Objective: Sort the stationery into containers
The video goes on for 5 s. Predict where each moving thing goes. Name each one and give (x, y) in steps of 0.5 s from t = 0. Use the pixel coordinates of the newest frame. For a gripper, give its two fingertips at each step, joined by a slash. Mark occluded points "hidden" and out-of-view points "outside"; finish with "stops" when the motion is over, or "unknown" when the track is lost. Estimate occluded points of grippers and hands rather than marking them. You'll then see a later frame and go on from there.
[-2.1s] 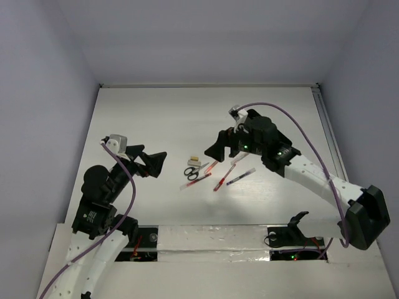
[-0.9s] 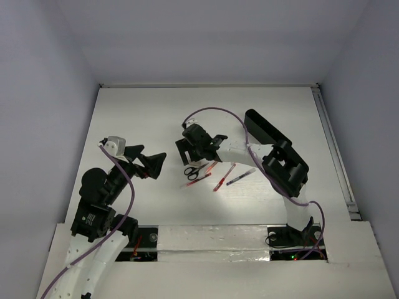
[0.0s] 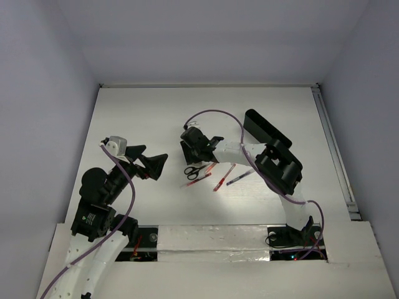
right gripper: (188, 164)/(198, 161) (189, 163)/(198, 161) (189, 161)/(197, 159) (190, 161)/(197, 159) (191, 161)/(197, 160) (195, 159)/(200, 158) (221, 140)/(226, 140) (255, 117)/(260, 119) (254, 118)/(261, 120) (254, 118)/(261, 120) (233, 133)/(242, 135)

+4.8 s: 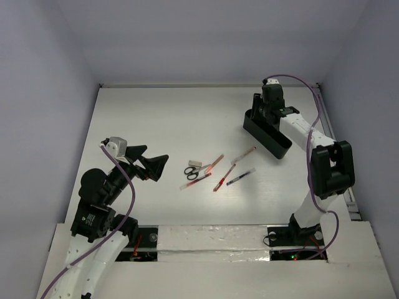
right gripper: (252, 119)/(261, 121) (212, 149)/(221, 151) (194, 164)/(202, 165) (194, 163)/(201, 164) (194, 164)/(201, 164) (194, 165)/(200, 165) (198, 157)/(203, 158) (246, 117)/(251, 119) (256, 114)/(261, 116) (256, 119)/(261, 121) (254, 120)/(261, 121)

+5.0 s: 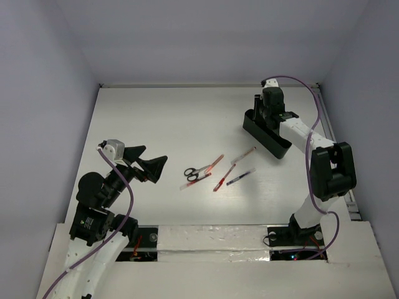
black-handled scissors: (196, 173) (196, 173) (196, 173) (196, 172) (193, 168) (189, 164) (197, 155) (243, 125) (281, 103) (276, 110) (272, 115)
right gripper: (254, 120)/(261, 121) (241, 120)/(247, 125) (188, 164)/(197, 164) (187, 168)/(194, 170) (186, 164)/(192, 166) (186, 160)/(190, 162) (195, 152)/(199, 154) (242, 128)/(246, 127) (278, 113)/(282, 111) (275, 117)/(278, 116) (271, 121)/(276, 120)

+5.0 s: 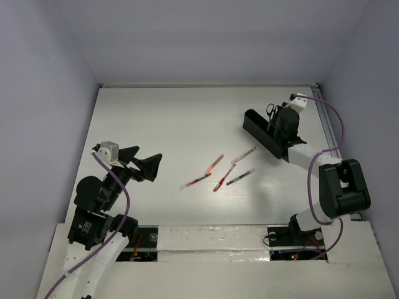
black-handled scissors: (272, 115) hidden hidden (295, 123) (295, 123) (295, 123) (295, 124) (296, 125) (296, 125) (297, 118) (300, 103)
right gripper: (271, 121)/(276, 120) (271, 122)/(277, 122) (276, 120)/(285, 124) (292, 122)/(305, 130) (293, 124)/(305, 130) (294, 125)/(303, 131) (293, 127)/(300, 131) (293, 128)/(297, 131) (292, 129)/(295, 131) (294, 123)/(297, 126) (298, 111)/(300, 114)

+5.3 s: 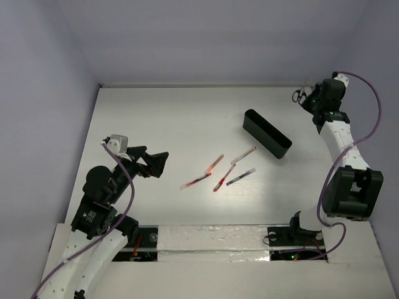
black-handled scissors: (301, 93) (220, 120) (201, 141) (187, 156) (183, 155) (180, 152) (180, 145) (180, 139) (181, 133) (224, 110) (272, 121)
left gripper: (147, 147)/(168, 153) (157, 145)/(172, 149) (169, 143)/(179, 146) (179, 141)/(185, 144) (179, 141)/(182, 144) (178, 138)/(179, 141) (174, 132)/(176, 134) (168, 130)/(173, 131) (159, 133)/(170, 133) (143, 137)/(162, 137) (152, 148)/(172, 153)
right gripper: (300, 103)/(302, 106) (227, 122)/(229, 125) (209, 140)/(211, 143) (194, 153)/(198, 156) (191, 152)/(199, 158) (187, 152)/(198, 160) (185, 149)/(185, 159) (183, 145)/(179, 154) (181, 138)/(182, 144) (223, 115)/(225, 119) (269, 125)/(272, 129)

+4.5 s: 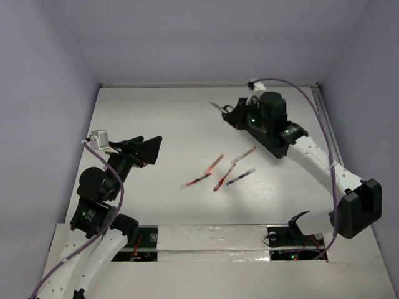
black-handled scissors: (224, 110) (272, 121) hidden hidden (270, 130) hidden (270, 130) (270, 130) (270, 130) (270, 130) hidden
orange pen: (214, 164) (214, 164) (214, 164) (214, 164) (214, 164) (214, 164) (214, 164) (212, 162) (212, 160) (212, 159) (226, 144)
left gripper: (143, 137)/(162, 137) (152, 148)/(172, 153) (152, 150)/(173, 159) (151, 150)/(173, 158) (151, 150)/(173, 158) (151, 149)/(173, 156) stops
right gripper: (223, 115)/(225, 119) (269, 125)/(272, 129) (273, 131)/(276, 133) (269, 129)/(277, 130) (264, 123)/(276, 122) (220, 150)/(227, 151) (213, 163)/(221, 161) (212, 157)/(218, 156) (210, 153)/(216, 153) (209, 149)/(213, 149) (224, 135)/(228, 136)

